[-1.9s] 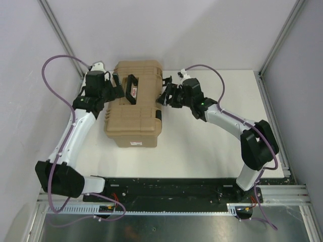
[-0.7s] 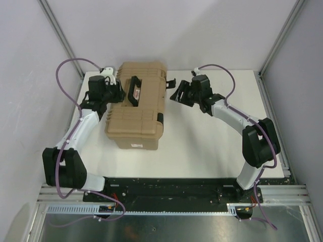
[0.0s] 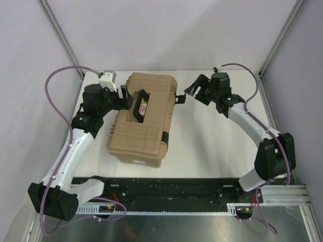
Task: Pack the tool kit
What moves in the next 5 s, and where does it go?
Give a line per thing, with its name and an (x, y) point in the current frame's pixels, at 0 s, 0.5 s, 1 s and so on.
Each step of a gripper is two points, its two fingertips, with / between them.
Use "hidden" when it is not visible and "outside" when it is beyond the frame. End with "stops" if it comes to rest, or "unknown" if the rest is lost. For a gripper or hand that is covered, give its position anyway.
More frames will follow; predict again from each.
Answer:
robot's left gripper: (118, 96)/(133, 97) (111, 87)/(127, 83) (124, 94)/(136, 88) stops
robot's right gripper: (186, 91)/(195, 97) (197, 101)/(200, 106) (186, 102)/(187, 106) (179, 96)/(180, 101) (177, 95)/(178, 100) (176, 95)/(179, 101) (176, 96)/(180, 101) (177, 97)/(181, 102) (180, 101)/(184, 105) (188, 102)/(192, 105) (185, 97)/(187, 98)

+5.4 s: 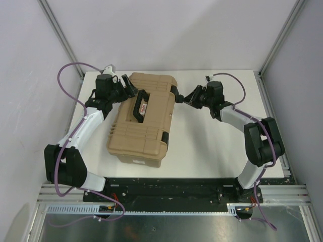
robot's left gripper: (125, 95)/(137, 90) (125, 95)/(137, 90) (125, 94)/(136, 90) (125, 94)/(136, 90) (125, 94)/(136, 90) (125, 94)/(136, 90) (125, 94)/(136, 90) (125, 94)/(137, 90) (117, 98)/(131, 93) (97, 101)/(114, 95) (88, 119)/(107, 113)
robot's right gripper: (182, 100)/(184, 101) (181, 100)/(182, 101) (179, 99)/(179, 100) (170, 112)/(171, 113) (175, 111)/(177, 112) (179, 101)/(181, 103) (177, 102)/(178, 103) (174, 103)/(175, 104) (184, 103)/(189, 106) (213, 95)/(227, 104) (243, 112)/(257, 125)

